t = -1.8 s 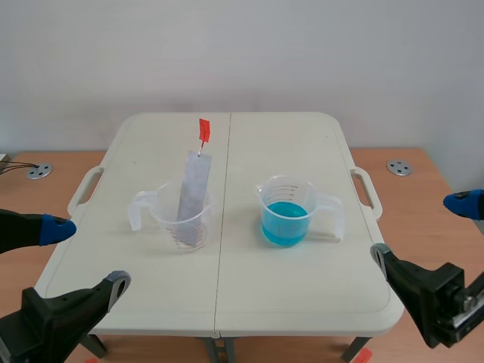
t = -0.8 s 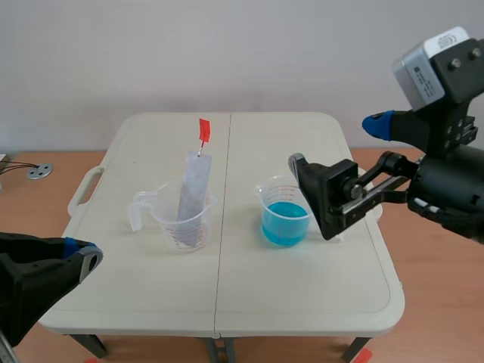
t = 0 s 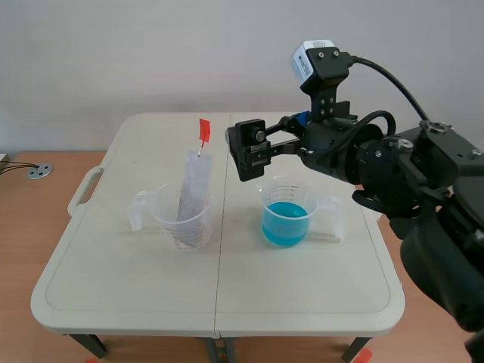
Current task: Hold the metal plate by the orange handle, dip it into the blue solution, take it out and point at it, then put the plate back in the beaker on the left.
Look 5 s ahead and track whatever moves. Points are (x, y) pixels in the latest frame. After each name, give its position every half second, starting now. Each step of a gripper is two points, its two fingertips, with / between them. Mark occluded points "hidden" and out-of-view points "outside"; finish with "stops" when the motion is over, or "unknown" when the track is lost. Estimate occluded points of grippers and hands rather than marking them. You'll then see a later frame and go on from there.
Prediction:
metal plate with orange handle: (194, 194) (194, 194) (194, 194) (194, 194) (194, 193) (190, 193) (182, 195) (182, 180) (185, 156) (172, 137) (170, 110)
robot's right gripper: (239, 134)/(296, 124) (211, 124)/(263, 119) (181, 118)/(234, 114) (180, 127)/(222, 124) (193, 126)/(212, 125) (200, 126)/(201, 126) (172, 131)/(173, 130) (188, 121)/(189, 121) (180, 89)/(181, 89) (160, 81)/(161, 81) (143, 28)/(145, 27)

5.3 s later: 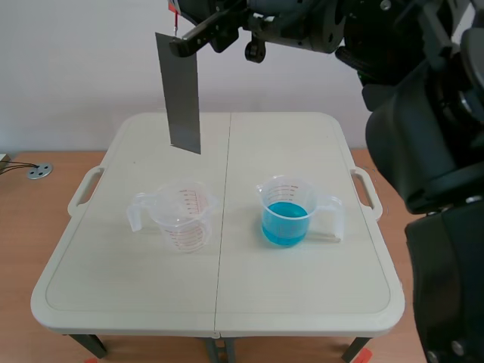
metal plate with orange handle: (180, 85) (245, 87) (292, 87) (304, 101) (305, 102) (304, 101) (303, 101) (301, 101) (303, 101) (302, 101) (297, 112)
robot's left gripper: outside outside (28, 227)/(28, 227) (113, 173)/(113, 173) (179, 160)/(179, 160) (237, 157)/(237, 157) (270, 158)/(270, 158) (269, 156)/(269, 156) (265, 160)/(265, 160) (189, 166)/(189, 166) (95, 211)/(95, 211)
robot's right gripper: outside outside outside (321, 10)/(322, 9) (321, 10)/(322, 9) (320, 11)/(322, 11) (320, 8)/(321, 8) (320, 9)/(321, 8) (320, 9)/(321, 8) (319, 9)/(321, 8) (319, 22)/(320, 22)

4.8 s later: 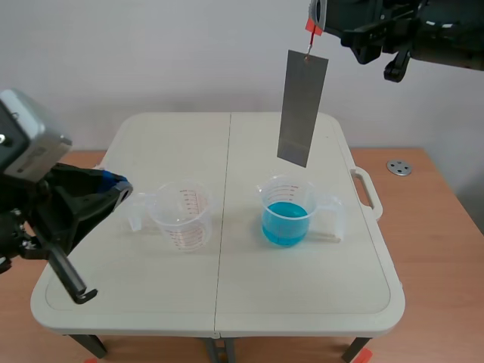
metal plate with orange handle: (302, 101) (290, 129) (296, 154) (289, 191) (286, 194) (287, 194) (287, 194) (287, 194) (287, 194) (285, 190) (280, 165)
robot's left gripper: (131, 185)/(131, 185) (56, 268)/(56, 268) (31, 310)/(31, 310) (32, 309)/(32, 309) (31, 310)/(31, 310) (30, 315)/(30, 315) stops
robot's right gripper: (320, 9)/(321, 9) (308, 47)/(309, 47) (307, 82)/(309, 82) (299, 129)/(300, 129) (299, 147)/(300, 147) (299, 149)/(300, 149) (299, 149)/(301, 149) (300, 149)/(301, 149) (300, 149)/(301, 149) (298, 148)/(299, 147) (290, 109)/(291, 108)

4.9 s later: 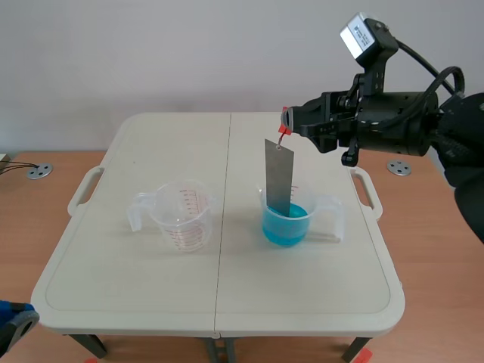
metal plate with orange handle: (279, 172) (282, 137) (284, 103) (285, 99) (287, 95) (288, 92) (291, 93) (292, 94) (291, 91) (275, 85) (240, 79)
robot's left gripper: (32, 315)/(32, 315) (38, 289)/(38, 289) (116, 174)/(116, 174) (178, 159)/(178, 159) (228, 156)/(228, 156) (239, 153)/(239, 153) (238, 154)/(238, 154) (225, 163)/(225, 163) (138, 195)/(138, 195) (55, 274)/(55, 274) (7, 333)/(7, 333)
robot's right gripper: (290, 119)/(291, 119) (299, 62)/(300, 62) (302, 19)/(303, 19) (311, 0)/(312, 1) (311, 0)/(312, 1) (311, 0)/(312, 1) (311, 0)/(312, 1) (311, 0)/(312, 1) (311, 0)/(312, 1) outside outside

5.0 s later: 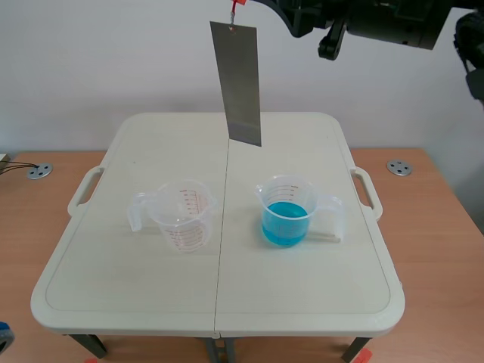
metal plate with orange handle: (240, 79) (211, 99) (182, 118) (166, 131) (159, 141) (158, 146) (158, 155) (169, 183) (178, 203) (180, 201) (181, 198)
robot's left gripper: (7, 333)/(7, 333) (8, 330)/(8, 330) (7, 332)/(7, 332) (7, 332)/(7, 332) (8, 331)/(8, 331) (8, 332)/(8, 332) (8, 332)/(8, 332) (8, 332)/(8, 332) (8, 332)/(8, 332) (8, 332)/(8, 332) outside
robot's right gripper: outside outside (175, 28)/(177, 28) (161, 52)/(163, 52) (156, 71)/(157, 70) (147, 76)/(148, 76) (148, 90)/(150, 90) (159, 126)/(160, 125) (172, 151)/(173, 151) (177, 148)/(180, 147) (183, 132)/(213, 121)

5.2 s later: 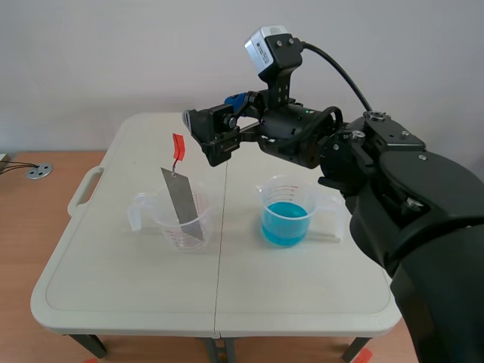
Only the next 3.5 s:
metal plate with orange handle: (182, 197) (161, 219) stops
robot's left gripper: outside outside outside outside/(66, 193) (83, 143)/(145, 199) (121, 168)/(178, 230) stops
robot's right gripper: (192, 114)/(229, 104) (192, 109)/(231, 99) (201, 104)/(249, 96) (256, 144)/(300, 124) (301, 183)/(345, 146) (338, 202)/(384, 164) stops

